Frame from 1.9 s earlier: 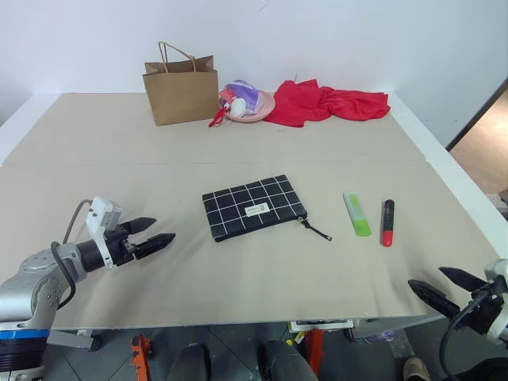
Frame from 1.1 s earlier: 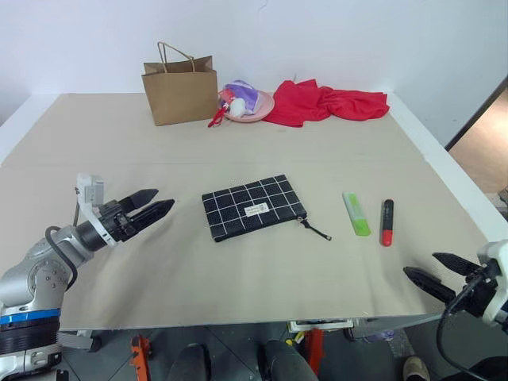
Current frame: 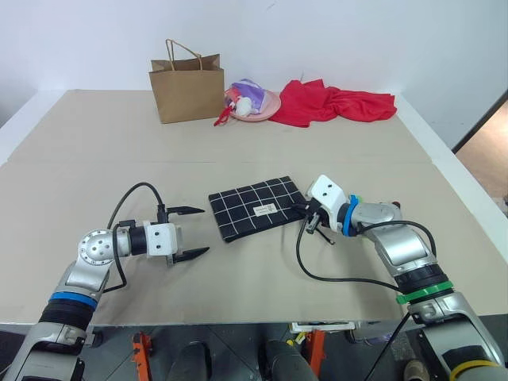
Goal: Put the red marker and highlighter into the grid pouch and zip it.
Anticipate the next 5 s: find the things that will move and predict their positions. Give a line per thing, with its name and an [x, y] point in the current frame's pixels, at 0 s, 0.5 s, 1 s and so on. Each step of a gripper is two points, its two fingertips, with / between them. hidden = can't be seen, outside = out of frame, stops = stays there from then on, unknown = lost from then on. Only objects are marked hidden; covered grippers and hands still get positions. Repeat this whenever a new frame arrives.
black grid pouch: [261, 209] [261, 209] [260, 209] [258, 204] [246, 201] [248, 193] [255, 187] [256, 186] [258, 185] [260, 187] [256, 188]
left gripper: [206, 211]/[210, 248] [225, 204]/[229, 240] [234, 203]/[241, 237] [241, 213]/[242, 223] [235, 216]/[235, 221] [233, 206]/[234, 211] [234, 196]/[235, 202] stops
right gripper: [291, 207]/[294, 205] [291, 209]/[294, 206] [290, 210]/[293, 208] [288, 212]/[291, 209] [292, 176]/[310, 165] [291, 181]/[312, 167] [287, 196]/[309, 180] [291, 190]/[298, 184] [261, 192]/[266, 188] [236, 202]/[239, 198] [237, 205]/[249, 189]

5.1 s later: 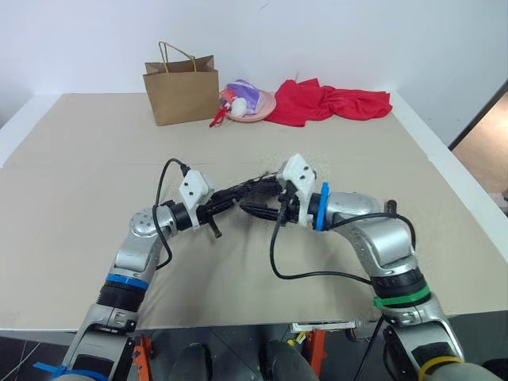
black grid pouch: [255, 188] [257, 187] [261, 188] [264, 189] [266, 190] [267, 193] [269, 195] stops
red and black marker: [388, 223] [388, 223] [387, 222] [386, 220] [380, 213] [349, 196] [335, 195] [326, 196] [307, 194] [294, 193] [284, 193]
left gripper: [237, 195]/[238, 201] [239, 197]/[239, 202] [240, 197]/[241, 202] [241, 197]/[242, 202] [242, 197]/[242, 203] [243, 199]/[244, 204] [246, 201]/[247, 206] stops
right gripper: [239, 205]/[253, 187] [328, 194]/[345, 179] [370, 204]/[387, 195] [376, 221]/[389, 215] [376, 226]/[387, 221] [353, 207]/[359, 196] [344, 204]/[348, 191] [337, 203]/[339, 190] [328, 198]/[334, 182] [337, 191]/[350, 168] [351, 200]/[370, 177]

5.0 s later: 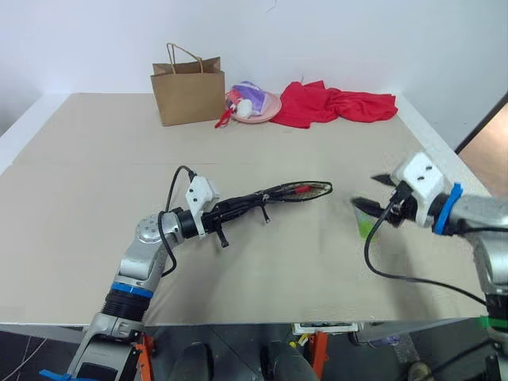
green highlighter: [364, 217] [363, 187] [361, 157] [350, 162] [344, 196] [333, 196] [309, 193] [286, 194] hidden hidden [286, 197]
right gripper: [351, 200]/[370, 177] [357, 187]/[375, 168] [363, 174]/[380, 160] [362, 183]/[373, 166] [363, 211]/[368, 193] [352, 211]/[356, 190] [328, 208]/[333, 181] [317, 195]/[324, 164] [288, 208]/[295, 183] [258, 220]/[266, 202] [263, 219]/[267, 215]

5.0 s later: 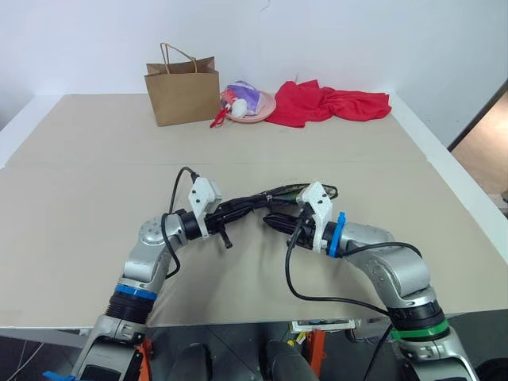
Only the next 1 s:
right gripper: [263, 219]/[267, 215] [333, 206]/[337, 202] [327, 214]/[341, 202]

